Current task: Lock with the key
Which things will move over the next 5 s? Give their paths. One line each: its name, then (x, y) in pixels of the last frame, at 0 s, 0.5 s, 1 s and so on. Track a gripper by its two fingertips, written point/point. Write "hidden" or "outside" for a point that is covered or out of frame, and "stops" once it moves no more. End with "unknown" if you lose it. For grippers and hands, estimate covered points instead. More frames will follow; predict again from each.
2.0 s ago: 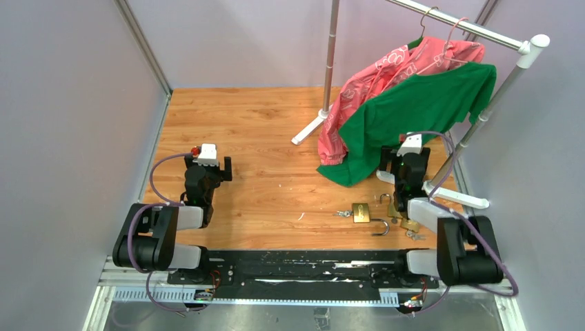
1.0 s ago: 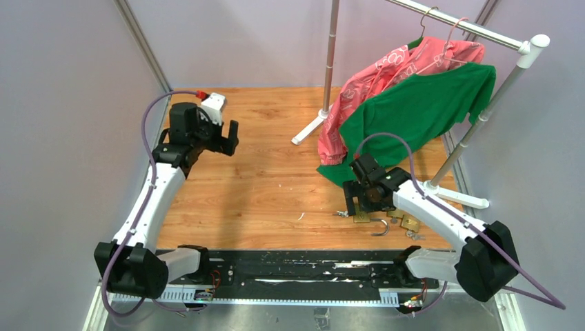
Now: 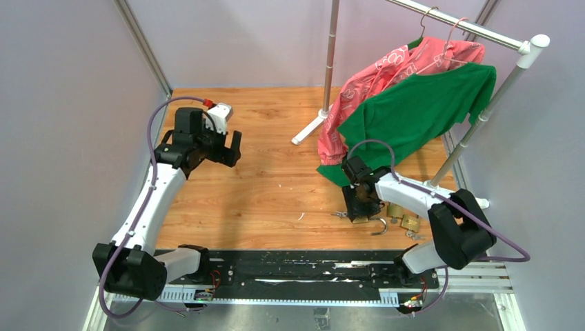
large brass padlock with keys: (366, 217) (357, 212) (339, 204) (335, 201) (333, 198) (331, 195) (329, 191) (319, 193) (306, 196) (309, 196) (312, 195)
robot's left gripper: (217, 146)/(240, 155) (224, 147)/(243, 154) (271, 188)/(286, 197) (318, 182)/(332, 187) (322, 186)/(333, 189) (331, 189)/(336, 191) (334, 189)/(335, 189) (316, 188)/(316, 189) (302, 194)/(302, 195) (303, 194)/(303, 195) (308, 186)/(308, 194)
robot's right gripper: (353, 219)/(367, 216) (342, 214)/(355, 211) (331, 206)/(343, 202) (331, 207)/(343, 202) (331, 201)/(342, 196) (330, 197)/(341, 191) (330, 197)/(341, 190) (330, 197)/(343, 173) (312, 201)/(315, 184) (306, 202)/(306, 197) (310, 199)/(311, 195)

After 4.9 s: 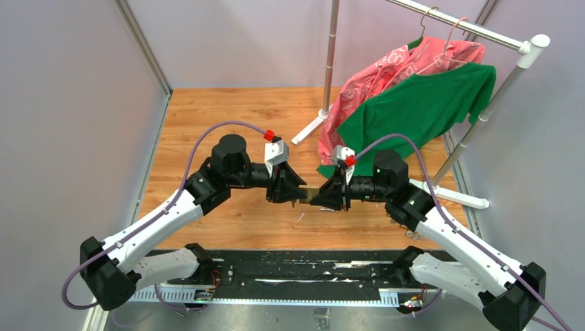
large brass padlock with keys: (312, 196) (312, 192) (313, 191) (307, 177) (299, 159) (301, 155) (299, 154) (313, 162) (316, 169) (317, 175) (322, 182)
robot's left gripper: (307, 186)/(307, 195) (311, 185)/(311, 191) (312, 186)/(312, 190) (307, 178)/(308, 179) (299, 157)/(299, 159) (303, 157)/(303, 159) (303, 155)/(303, 157) (306, 158)/(307, 160) (310, 166)/(310, 168) (310, 170)/(310, 172) (317, 179)/(316, 181)
robot's right gripper: (310, 200)/(311, 196) (309, 196)/(310, 193) (310, 194)/(311, 190) (318, 181)/(332, 160) (331, 143)/(344, 153) (312, 135)/(321, 146) (312, 136)/(314, 140) (326, 148)/(327, 147) (331, 166)/(331, 164) (330, 172)/(330, 171) (339, 189)/(339, 187)

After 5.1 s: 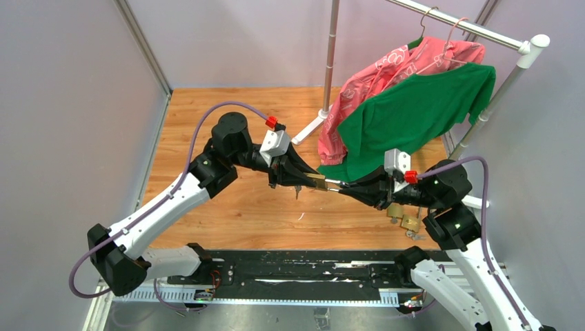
robot's right gripper: (339, 190)/(339, 188) (339, 185)/(339, 184) (339, 186)/(340, 184) (341, 187)/(342, 184) (341, 191)/(343, 181) (343, 199)/(348, 175) (343, 188)/(345, 175) (340, 181)/(340, 181) (338, 182)/(338, 182) (336, 182)/(336, 182) (335, 186)/(335, 186)

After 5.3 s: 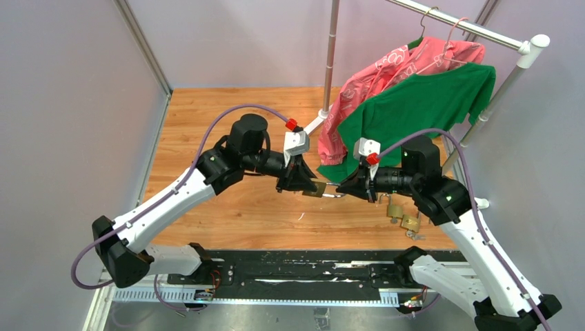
large brass padlock with keys: (321, 189) (320, 189) (312, 194) (315, 191) (315, 192) (314, 191) (314, 191) (321, 185) (325, 177) (323, 172) (319, 173)
robot's left gripper: (319, 186)/(319, 188) (319, 187)/(319, 188) (312, 191)/(312, 192) (315, 189)/(315, 191) (313, 192)/(313, 194) (312, 192)/(312, 194) (310, 192)/(310, 194) (318, 186)/(318, 188) (318, 179)/(318, 181) (314, 172)/(314, 174) (303, 173)/(302, 176)
robot's right gripper: (334, 187)/(334, 187) (332, 187)/(332, 186) (323, 192)/(323, 192) (326, 189)/(326, 189) (326, 191)/(326, 191) (324, 192)/(324, 191) (321, 191)/(321, 191) (332, 184)/(333, 181) (335, 184)/(348, 154) (342, 185)/(357, 156) (315, 180)/(318, 159)

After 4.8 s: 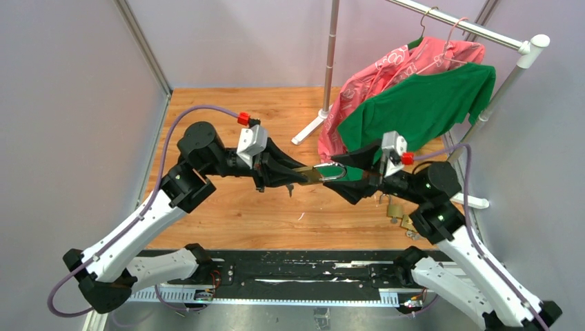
large brass padlock with keys: (320, 173) (318, 174) (320, 170) (320, 170) (322, 165) (329, 160) (332, 158) (334, 157) (336, 162) (335, 171) (331, 176)
robot's left gripper: (308, 174)/(308, 176) (307, 172)/(307, 174) (311, 168)/(310, 171) (311, 169)/(311, 172) (311, 168)/(311, 170) (313, 146)/(312, 166) (327, 151)/(326, 166) (331, 153)/(331, 161) (332, 156)/(331, 161) (326, 170)/(325, 175) (325, 173)/(324, 178)
robot's right gripper: (323, 179)/(330, 157) (313, 195)/(314, 160) (310, 183)/(312, 163) (309, 182)/(311, 162) (309, 176)/(310, 172) (316, 166)/(317, 162) (319, 163)/(319, 159) (319, 163)/(320, 158) (319, 167)/(321, 156) (354, 192)/(362, 162) (346, 174)/(346, 171)

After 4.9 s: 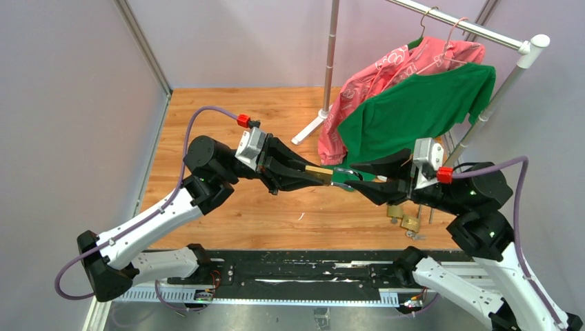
large brass padlock with keys: (331, 176) (330, 175) (329, 170) (326, 168) (326, 168) (327, 168) (326, 168) (321, 166) (313, 171) (264, 149) (216, 143)
robot's left gripper: (324, 175)/(323, 180) (326, 172)/(325, 177) (326, 170)/(325, 174) (324, 168)/(323, 172) (323, 169)/(323, 173) (321, 172)/(322, 176) (323, 171)/(323, 176) (333, 163)/(333, 168) (319, 171)/(320, 175) (250, 143)/(252, 144) (214, 134)/(217, 133)
robot's right gripper: (345, 177)/(348, 163) (345, 174)/(345, 173) (341, 170)/(342, 169) (337, 169)/(337, 169) (335, 170)/(335, 169) (328, 174)/(328, 173) (324, 172)/(324, 171) (323, 172)/(323, 171) (334, 181)/(344, 157) (334, 174)/(353, 150) (321, 173)/(339, 150)

